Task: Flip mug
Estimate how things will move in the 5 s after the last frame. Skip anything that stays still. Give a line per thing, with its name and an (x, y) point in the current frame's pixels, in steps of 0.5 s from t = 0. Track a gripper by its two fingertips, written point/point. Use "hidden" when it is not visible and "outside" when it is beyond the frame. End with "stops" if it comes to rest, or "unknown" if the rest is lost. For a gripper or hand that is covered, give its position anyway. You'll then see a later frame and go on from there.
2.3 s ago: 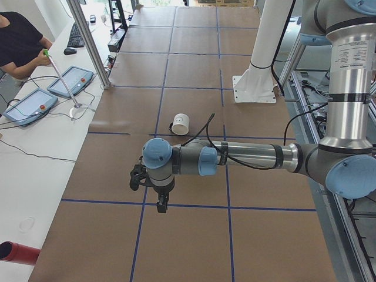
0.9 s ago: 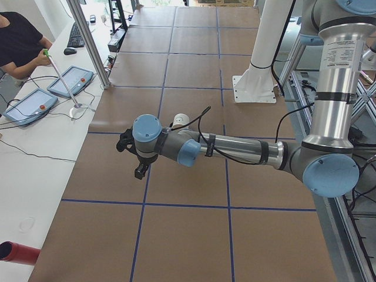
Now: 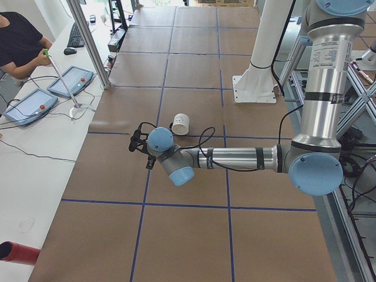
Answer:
robot's left gripper: (149, 163)/(156, 146) (158, 155)/(161, 137) (161, 146)/(162, 128) (166, 136)/(166, 119) (170, 130)/(169, 114) (172, 129)/(172, 113) (178, 129)/(178, 114) (180, 128)/(180, 113) (179, 125)/(179, 111) (180, 118)/(180, 114) (183, 111)/(183, 110)

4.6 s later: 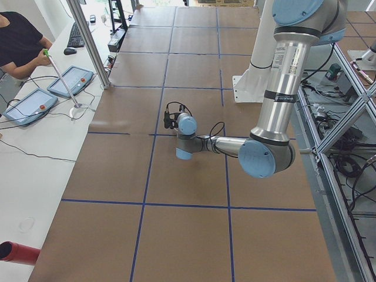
white mug with black handle: (180, 123) hidden hidden hidden (170, 74) (176, 75) (182, 76) (184, 78) (187, 80) stops
robot's left gripper: (181, 117)/(181, 114) (183, 110)/(183, 110) (181, 101)/(181, 100) (176, 83)/(176, 83) (170, 68)/(170, 68) (177, 67)/(177, 66) (182, 73)/(182, 72) (184, 77)/(185, 76) (187, 78)/(187, 77) stops

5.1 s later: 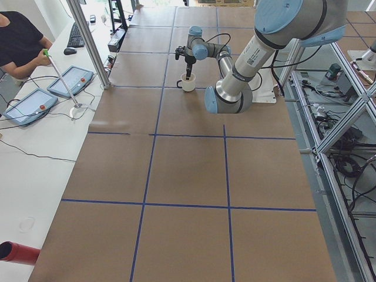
robot's left gripper: (187, 80)/(188, 74) (186, 68)/(187, 59) (179, 66)/(182, 56) (158, 84)/(166, 74) (140, 122)/(150, 110) (138, 163)/(147, 148) (146, 199)/(155, 180) (152, 211)/(159, 190) (159, 213)/(164, 191) (161, 212)/(165, 191) (160, 210)/(165, 189)

